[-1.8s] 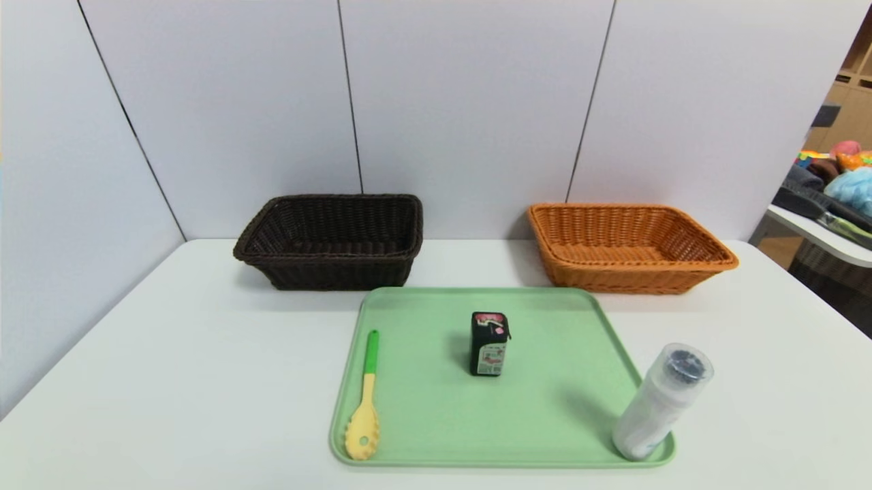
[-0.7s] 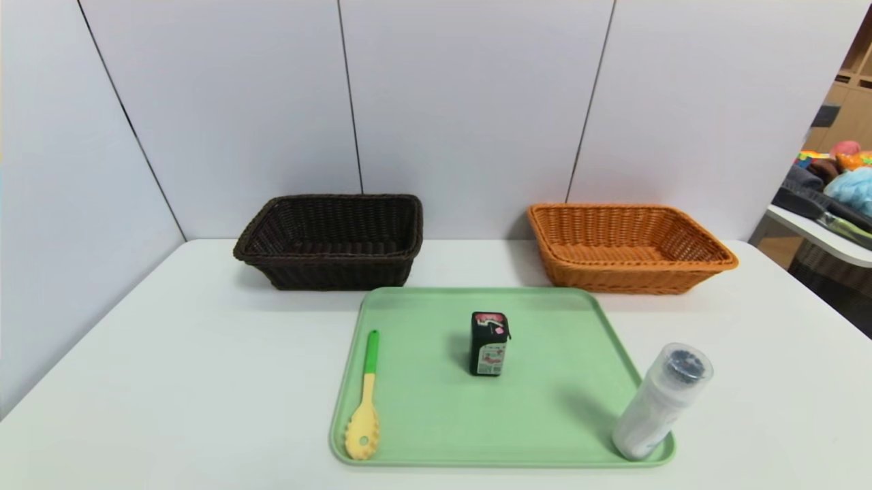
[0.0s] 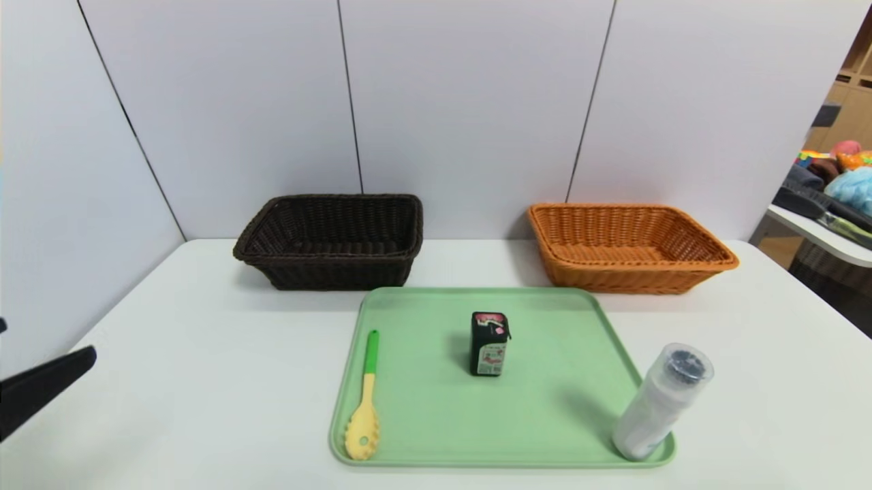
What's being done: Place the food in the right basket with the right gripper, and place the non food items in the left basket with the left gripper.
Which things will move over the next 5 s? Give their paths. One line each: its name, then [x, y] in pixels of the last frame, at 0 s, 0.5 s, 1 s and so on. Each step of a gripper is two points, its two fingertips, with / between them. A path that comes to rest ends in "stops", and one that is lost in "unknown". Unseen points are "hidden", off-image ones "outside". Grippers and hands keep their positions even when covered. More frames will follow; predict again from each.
white bottle with clear cap: [662, 403] [662, 403] [662, 403] [662, 403] [662, 403] [662, 403] [662, 403] [665, 404] [671, 405] [681, 372] [620, 273]
robot's left gripper: [14, 316]/[99, 335] [153, 295]/[206, 321] [269, 299]/[295, 349] [437, 296]/[467, 360] [555, 325]/[593, 411] [608, 343]/[651, 431] [656, 380]/[702, 475] [670, 390]/[705, 460] [680, 399]/[698, 434] [689, 359]/[711, 391] [631, 262]/[652, 284]
robot's right gripper: outside [838, 410]/outside [825, 452]/outside [821, 454]/outside [820, 464]/outside [823, 475]/outside [820, 474]/outside [817, 479]/outside [817, 479]/outside [813, 477]/outside [811, 472]/outside

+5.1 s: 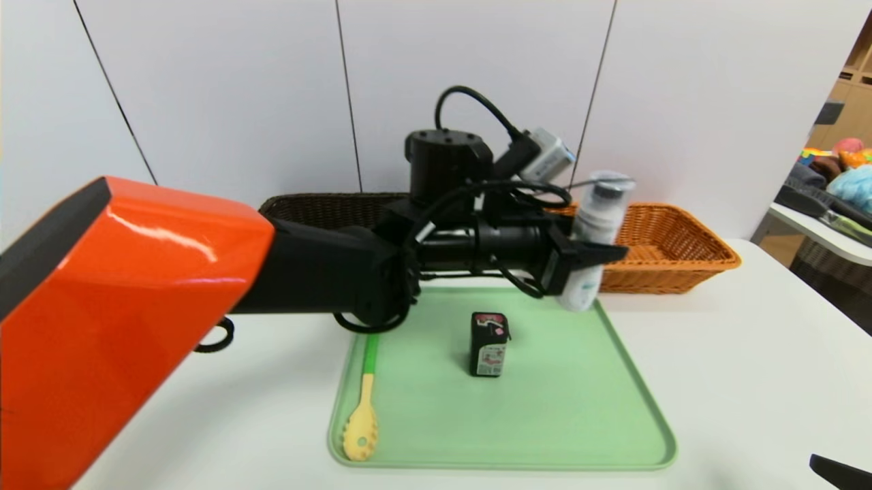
white bottle with clear cap: [594, 241] [478, 149] [373, 139] [345, 175] [348, 190] [352, 205] [357, 219] [372, 223] stops
robot's left gripper: [595, 221]/[615, 239] [481, 133]/[497, 143] [377, 131]/[390, 138] [350, 167]/[363, 172] [352, 187]/[365, 193] [357, 206]/[369, 212] [355, 207]/[378, 219] [338, 184]/[369, 199] [315, 171]/[352, 187] [332, 213]/[372, 241] [359, 304]/[381, 388]
robot's right gripper: [810, 473]/outside [810, 472]/outside [804, 470]/outside [800, 469]/outside [798, 470]/outside [797, 472]/outside [796, 474]/[871, 478] [797, 475]/outside [793, 469]/[865, 470] [769, 452]/[828, 446] [723, 432]/[773, 415]

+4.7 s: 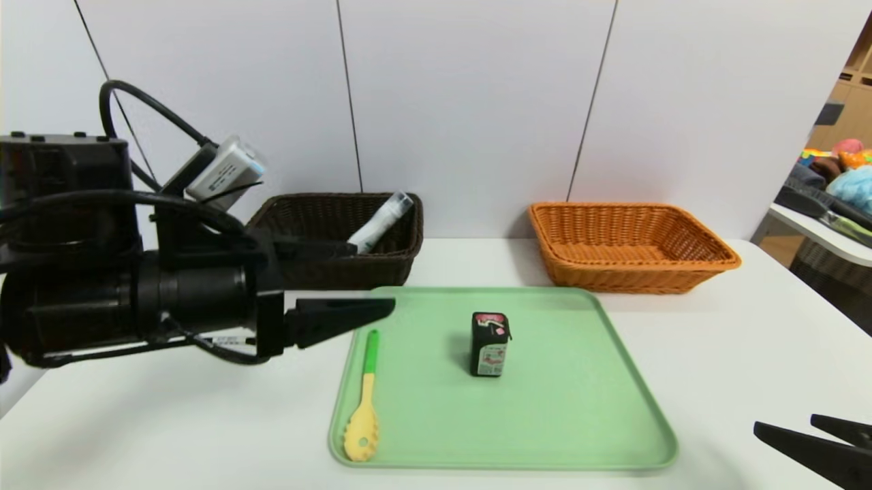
small black drink carton: [489, 343] [489, 343] [489, 343] [489, 343] [489, 343] [489, 343] [489, 343] [490, 343] [492, 342] [494, 341] [516, 312]
robot's left gripper: [353, 258]/[387, 310] [350, 329]/[369, 424] [303, 332]/[345, 395] [287, 331]/[335, 387] stops
robot's right gripper: [752, 439]/[806, 429] [682, 406]/[730, 388] [583, 372]/[629, 351] [518, 386]/[561, 344] [492, 378]/[538, 334] [474, 381]/[522, 338] [460, 371]/[510, 331] [456, 361]/[507, 326] [455, 363]/[506, 328] [468, 356]/[496, 337] [472, 351]/[494, 336]

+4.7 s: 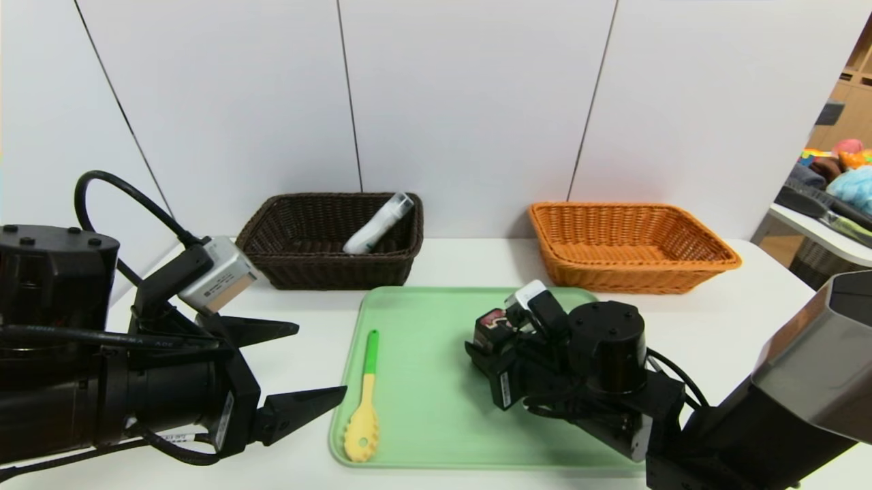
small black drink carton: [495, 340] [534, 288] [573, 236] [605, 204] [623, 213] [627, 218] [626, 221] [622, 229] [619, 238] stops
robot's right gripper: [472, 353]/[493, 339] [479, 335]/[502, 322] [521, 254]/[546, 247] [595, 200]/[620, 198] [608, 215]/[631, 215] [609, 224]/[632, 226] [610, 222]/[633, 223] [606, 232]/[628, 233] [597, 237]/[636, 239] [609, 225]/[659, 228] [645, 192]/[707, 199]

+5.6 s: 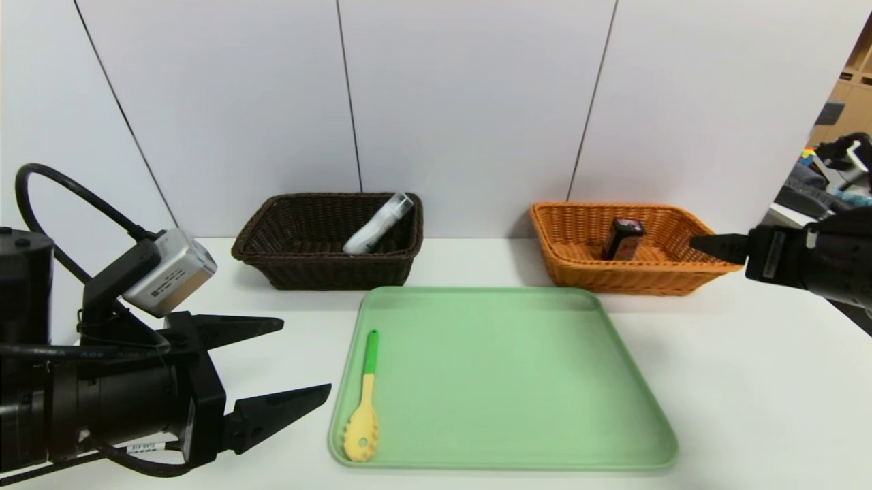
yellow pasta spoon with green handle: [365, 400] [365, 400] [365, 400] [365, 400] [365, 400] [365, 400] [365, 400] [365, 400] [369, 400] [379, 399] [390, 399]
robot's left gripper: [278, 327]/[324, 384] [279, 329]/[325, 387] [296, 320]/[347, 367] [314, 320]/[381, 344] [323, 346]/[397, 357] [341, 357]/[416, 364] [359, 368]/[432, 375] [359, 374]/[431, 378] [361, 374]/[433, 374] [364, 375]/[428, 374] [392, 375]/[398, 375]
robot's right gripper: [695, 253]/[771, 264] [708, 360]/[769, 352] [693, 426]/[745, 396] [672, 410]/[725, 384] [658, 401]/[712, 378] stops

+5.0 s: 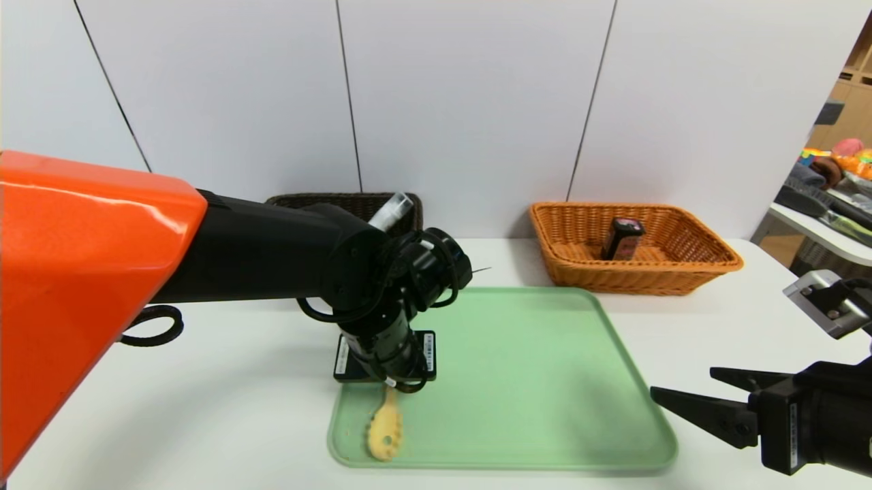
yellow pasta spoon with green handle: [390, 399] [382, 375] [365, 323] [340, 272] [314, 221] [299, 198] [306, 205] [318, 220] [322, 227] [324, 234] [329, 250]
robot's left gripper: [392, 375]/[398, 375] [389, 371]/[395, 371] [367, 306]/[372, 305] [347, 224]/[352, 224] [321, 203]/[326, 204] [310, 184]/[313, 187] [320, 198]/[322, 201] [332, 218]/[333, 221] [337, 226]/[338, 229] [334, 216]/[340, 236] [321, 187]/[340, 223]
robot's right gripper: [659, 402]/[714, 381] [662, 402]/[717, 381] [665, 404]/[720, 382] [666, 408]/[721, 388] [669, 413]/[726, 394] [671, 417]/[728, 399] [676, 417]/[734, 400] [677, 416]/[735, 399] [679, 415]/[739, 399] [682, 415]/[741, 398] [688, 411]/[747, 394]

